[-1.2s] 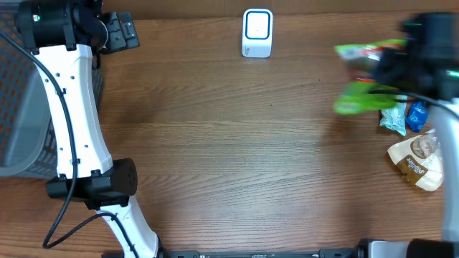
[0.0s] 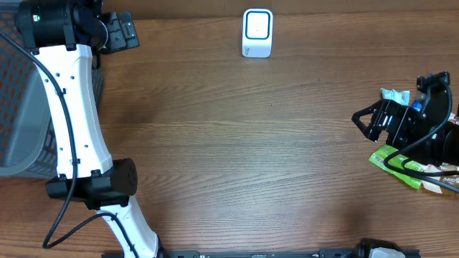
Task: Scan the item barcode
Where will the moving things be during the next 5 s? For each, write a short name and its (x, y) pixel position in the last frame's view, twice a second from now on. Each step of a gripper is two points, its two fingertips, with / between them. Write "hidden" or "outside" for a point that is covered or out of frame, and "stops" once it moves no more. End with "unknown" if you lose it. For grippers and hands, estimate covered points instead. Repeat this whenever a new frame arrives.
robot's left gripper: (87, 50)/(129, 37) (87, 50)/(129, 37) (87, 50)/(129, 37) (87, 50)/(129, 37) (87, 50)/(129, 37) (87, 50)/(129, 37) (89, 57)/(138, 46) (85, 83)/(139, 81) (124, 134)/(167, 136) (131, 150)/(170, 152) (131, 150)/(170, 152)
robot's right gripper: (354, 118)/(387, 135) (364, 100)/(405, 103) (354, 139)/(393, 140) (342, 145)/(379, 143) stops

